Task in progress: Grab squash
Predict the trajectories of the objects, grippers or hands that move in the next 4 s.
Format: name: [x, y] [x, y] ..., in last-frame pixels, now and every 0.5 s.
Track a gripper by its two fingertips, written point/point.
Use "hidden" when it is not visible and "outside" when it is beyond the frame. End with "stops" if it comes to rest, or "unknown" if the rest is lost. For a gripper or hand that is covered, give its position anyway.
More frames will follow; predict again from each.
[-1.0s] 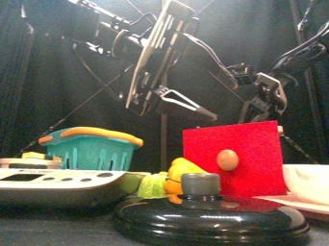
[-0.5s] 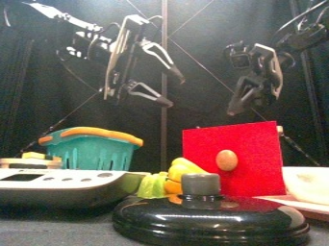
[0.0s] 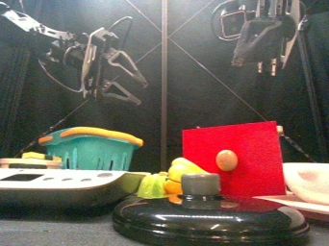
left gripper: [147, 85]/[140, 103] [134, 91]/[129, 107] [133, 93]/[128, 108] [129, 96]/[125, 112] [128, 98]/[123, 114] [127, 100]/[122, 115] stops
right gripper: [233, 64]/[239, 65] [230, 74]/[236, 73] [184, 104]/[190, 106] [174, 129]/[186, 137] [181, 159]/[193, 159] [179, 178]/[188, 177] [174, 191]/[185, 182] [175, 193]/[186, 183] [174, 192]/[183, 181]

